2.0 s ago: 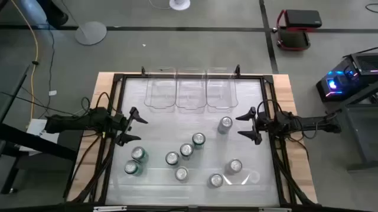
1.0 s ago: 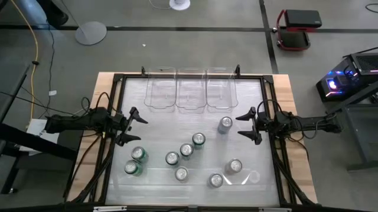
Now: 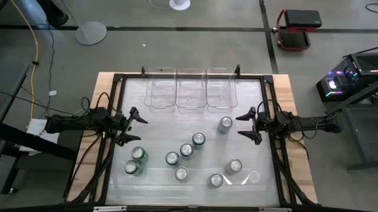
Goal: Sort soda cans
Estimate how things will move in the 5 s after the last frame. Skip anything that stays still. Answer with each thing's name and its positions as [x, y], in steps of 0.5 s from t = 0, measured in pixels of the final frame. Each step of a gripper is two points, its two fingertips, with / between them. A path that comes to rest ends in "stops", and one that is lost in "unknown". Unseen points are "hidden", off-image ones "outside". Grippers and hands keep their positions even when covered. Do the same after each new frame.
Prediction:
silver soda can: [225, 125] [225, 125] [225, 125] [225, 125] [225, 125] [225, 125] [225, 125] [225, 125] [225, 125] [225, 122] [227, 111]
robot's right gripper: [237, 132]/[235, 119] [258, 113]/[251, 101] [239, 112]/[242, 101] [229, 106]/[235, 98] [219, 114]/[226, 104] [225, 117]/[234, 109] [216, 126]/[223, 115] [222, 129]/[226, 117] [223, 130]/[227, 118] [223, 129]/[227, 120] [213, 116]/[218, 106]

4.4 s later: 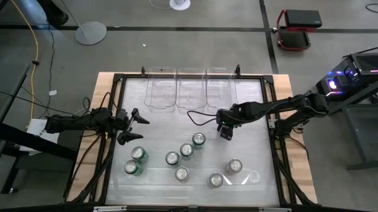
silver soda can: [225, 125] [226, 113] [228, 101] [229, 95] [229, 98] [229, 100] stops
robot's right gripper: [223, 130]/[227, 120] [213, 124]/[217, 114] [223, 94]/[231, 88] [225, 101]/[234, 96] [226, 105]/[234, 99] [224, 105]/[232, 99] [228, 107]/[237, 101] [226, 108]/[235, 102] [226, 108]/[236, 101] [229, 103]/[240, 97] [225, 106]/[235, 99]

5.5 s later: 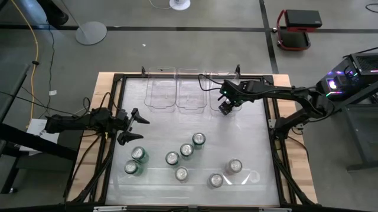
robot's right gripper: [225, 107]/[232, 101] [228, 107]/[236, 101] [228, 107]/[238, 99] [221, 93]/[231, 83] [213, 143]/[217, 127] [204, 189]/[201, 170] [201, 201]/[197, 182] [214, 198]/[212, 180] [213, 186]/[214, 170] [212, 187]/[213, 171] [209, 183]/[212, 171]

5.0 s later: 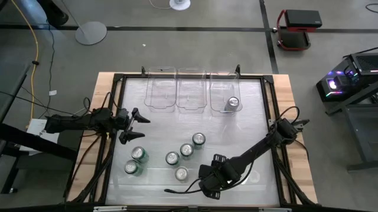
robot's right gripper: [209, 183]/[212, 171] [208, 147]/[215, 137] [211, 97]/[221, 90] [216, 96]/[225, 90] [215, 104]/[223, 98] [213, 107]/[223, 100] [214, 106]/[224, 98] [219, 98]/[230, 90] [222, 136]/[228, 122] [211, 158]/[216, 145] [200, 143]/[204, 130]

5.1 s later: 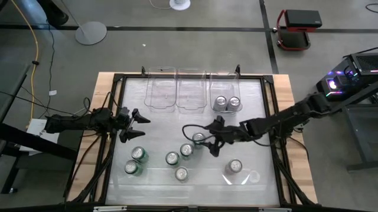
green soda can: [198, 141] [198, 141] [198, 141] [199, 137] [193, 110] [187, 93] [185, 99] [185, 102] stops
robot's right gripper: [199, 143]/[202, 129] [197, 146]/[198, 131] [196, 147]/[197, 134] [197, 143]/[198, 132] [184, 113]/[188, 101] [181, 95]/[187, 86] [180, 102]/[186, 94] [180, 105]/[186, 96] [181, 107]/[186, 98] [180, 107]/[186, 97] [181, 98]/[187, 87]

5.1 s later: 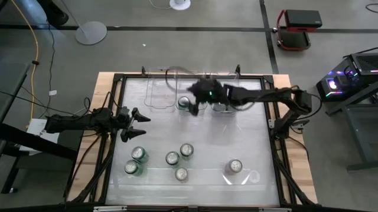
green soda can: [187, 151] [187, 151] [187, 151] [187, 151] [189, 142] [193, 122] [198, 101] stops
robot's right gripper: [181, 104]/[186, 91] [180, 149]/[181, 134] [183, 156]/[183, 141] [183, 157]/[184, 144] [184, 147]/[187, 136] [193, 107]/[196, 96] [194, 105]/[195, 95] [194, 108]/[196, 97] [193, 107]/[196, 97] [195, 108]/[197, 97] [195, 103]/[198, 93]

